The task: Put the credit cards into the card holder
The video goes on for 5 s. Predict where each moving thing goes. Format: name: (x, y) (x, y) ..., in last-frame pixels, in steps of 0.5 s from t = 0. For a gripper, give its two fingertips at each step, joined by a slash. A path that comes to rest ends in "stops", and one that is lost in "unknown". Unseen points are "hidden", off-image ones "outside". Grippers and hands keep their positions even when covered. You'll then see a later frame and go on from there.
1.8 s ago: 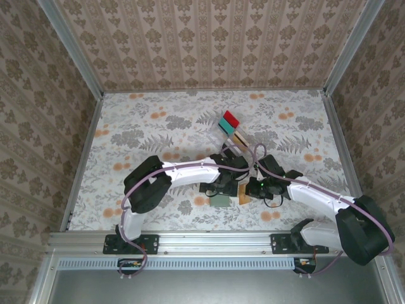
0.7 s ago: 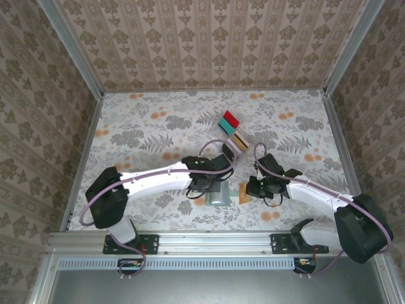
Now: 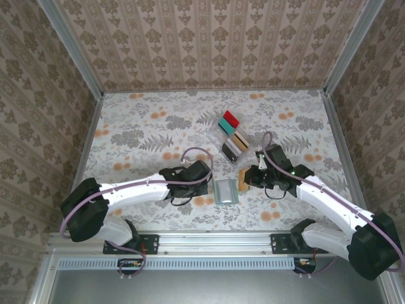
orange credit card: (244, 179) (242, 184) (240, 186) (238, 188) (235, 188) (231, 184) (233, 182) (239, 185) (234, 186) (227, 185) (222, 182)
robot's left gripper: (200, 187)/(200, 187) (198, 184)/(214, 181) (207, 185)/(213, 184) (208, 185)/(209, 185) stops
robot's right gripper: (245, 179)/(246, 179) (243, 183)/(243, 183) (242, 186)/(243, 186) (239, 187)/(240, 187) (237, 189)/(237, 189) (229, 187)/(230, 188) (238, 180)/(238, 180) (241, 184)/(241, 184) (234, 185)/(235, 185) (227, 184)/(227, 184) (223, 182)/(224, 182)

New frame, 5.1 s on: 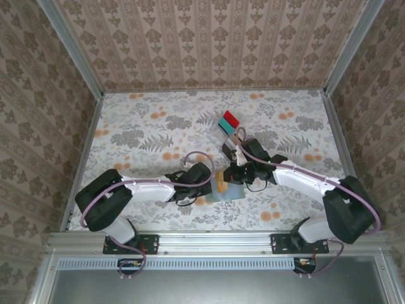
orange credit card: (221, 181) (226, 181) (226, 184) (225, 187) (223, 188) (222, 188) (218, 187) (218, 188) stops
robot's left gripper: (207, 187)/(207, 187) (207, 187)/(207, 187) (198, 189)/(207, 186) (201, 188)/(208, 186) (201, 189)/(203, 189) (201, 189)/(202, 189) (201, 189)/(202, 188) (191, 187)/(204, 183) (196, 187)/(202, 185) (197, 187)/(204, 185) (202, 187)/(207, 185)
robot's right gripper: (223, 180)/(223, 180) (229, 176)/(230, 176) (228, 187)/(228, 187) (227, 186)/(227, 186) (224, 186)/(224, 186) (224, 187)/(225, 187) (220, 187)/(221, 187) (220, 187)/(221, 187) (223, 187)/(228, 189) stops

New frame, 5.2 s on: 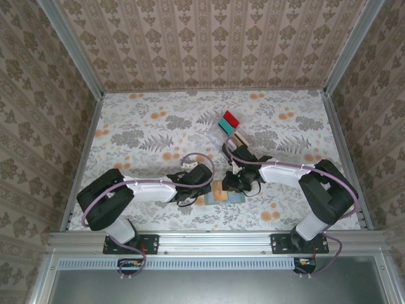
green card holder: (225, 192) (224, 193) (221, 193) (218, 190) stops
orange credit card: (220, 191) (216, 192) (212, 192) (209, 191) stops
robot's left gripper: (203, 187)/(206, 186) (204, 186)/(207, 185) (203, 186)/(206, 185) (194, 186)/(201, 184) (207, 186)/(211, 185) (204, 182)/(212, 180) (199, 178)/(209, 176) (195, 180)/(206, 177) stops
robot's right gripper: (224, 190)/(226, 190) (219, 193)/(221, 193) (218, 192)/(220, 193) (216, 185)/(220, 186) (225, 187)/(227, 187) (236, 145)/(242, 145) (231, 148)/(238, 145) (233, 147)/(236, 146) (236, 144)/(241, 142) (236, 146)/(242, 142) (240, 143)/(243, 141)

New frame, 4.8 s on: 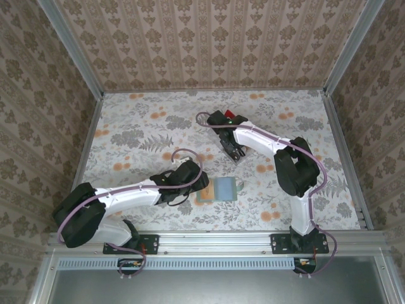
robot's right gripper: (238, 144)/(243, 141) (241, 141)/(242, 141) (240, 141)/(240, 140) (239, 143)/(241, 142) (240, 143)/(241, 143) (236, 146)/(237, 146) (235, 146)/(236, 146) (234, 149)/(237, 148) (236, 147)/(238, 147) (238, 145)/(239, 144) (240, 140)/(240, 140)

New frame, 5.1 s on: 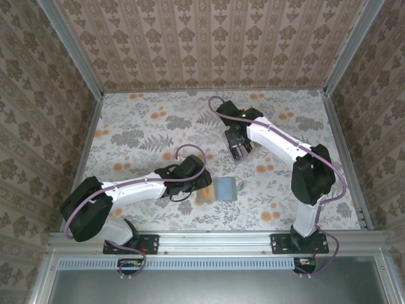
pale pink credit card: (240, 148) (235, 145) (225, 145) (216, 146) (214, 144) (214, 145) (214, 146) (210, 147) (201, 150) (197, 160) (199, 162)
pale pink credit card: (241, 148) (235, 145) (225, 145) (216, 146) (216, 144) (216, 144) (217, 144) (220, 144) (229, 146) (240, 145) (240, 147)
robot's left gripper: (196, 183)/(207, 179) (197, 169)/(210, 162) (207, 154)/(216, 146) (214, 143)/(214, 143) (213, 140)/(214, 139) (212, 142)/(213, 139) (212, 143)/(213, 140) (208, 146)/(208, 144) (196, 148)/(196, 148) (193, 156)/(193, 156) (197, 157)/(197, 157)
robot's right gripper: (241, 139)/(242, 139) (238, 143)/(239, 143) (223, 147)/(223, 147) (220, 146)/(221, 147) (216, 144)/(219, 147) (218, 144)/(219, 146) (220, 144)/(221, 146) (224, 143)/(224, 143) (234, 146)/(234, 146) (244, 143)/(244, 143) (242, 143)/(243, 142)

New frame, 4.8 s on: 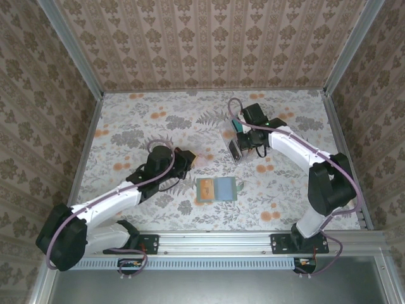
pale pink credit card: (198, 161) (200, 163) (206, 160) (210, 155) (214, 152) (214, 153) (213, 161) (211, 174) (209, 186) stops
robot's left gripper: (195, 156)/(196, 156) (198, 157)/(198, 157) (204, 156)/(204, 156) (210, 150)/(210, 150) (212, 148)/(212, 148) (212, 149)/(213, 147) (210, 152)/(210, 152) (208, 172)/(208, 172) (208, 184)/(208, 184) stops
robot's right gripper: (243, 142)/(244, 142) (240, 144)/(245, 142) (238, 145)/(244, 145) (226, 149)/(232, 153) (220, 148)/(225, 153) (219, 150)/(220, 151) (221, 152)/(221, 153) (229, 171)/(232, 173) (230, 188)/(232, 188) (233, 189)/(235, 189) (234, 187)/(237, 188)

